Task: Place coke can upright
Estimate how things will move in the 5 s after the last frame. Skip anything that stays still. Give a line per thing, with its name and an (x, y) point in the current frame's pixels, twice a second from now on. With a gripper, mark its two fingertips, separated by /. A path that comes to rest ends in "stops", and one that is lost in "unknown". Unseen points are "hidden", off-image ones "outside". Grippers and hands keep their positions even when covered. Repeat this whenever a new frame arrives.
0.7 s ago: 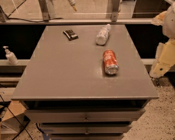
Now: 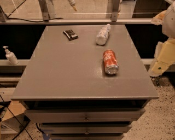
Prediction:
red coke can: (111, 62) (111, 62) (111, 62) (111, 62) (111, 62) (111, 62) (111, 62) (111, 62) (112, 63) (114, 62) (112, 54)
robot gripper: (151, 75)/(151, 22) (140, 68)/(147, 22) (132, 66)/(143, 24) (125, 64)/(140, 27) (114, 62)/(133, 31) (104, 63)/(122, 36) (97, 65)/(115, 43) (96, 68)/(114, 50) (101, 69)/(115, 56) (103, 66)/(113, 54) (101, 57)/(110, 45)

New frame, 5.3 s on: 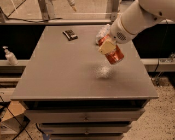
red coke can: (111, 49) (110, 44) (110, 44) (111, 47) (112, 48) (115, 48) (117, 49) (119, 51) (120, 52) (119, 54) (118, 56)
robot gripper: (99, 52)/(108, 39) (98, 45)/(105, 30) (98, 46)/(104, 30) (99, 50)/(104, 33) (101, 51)/(106, 33) (104, 49)/(110, 33) (106, 49)/(113, 34) (109, 49)/(117, 36) (111, 50)/(120, 37) (110, 52)/(119, 39) (108, 54)/(118, 41)

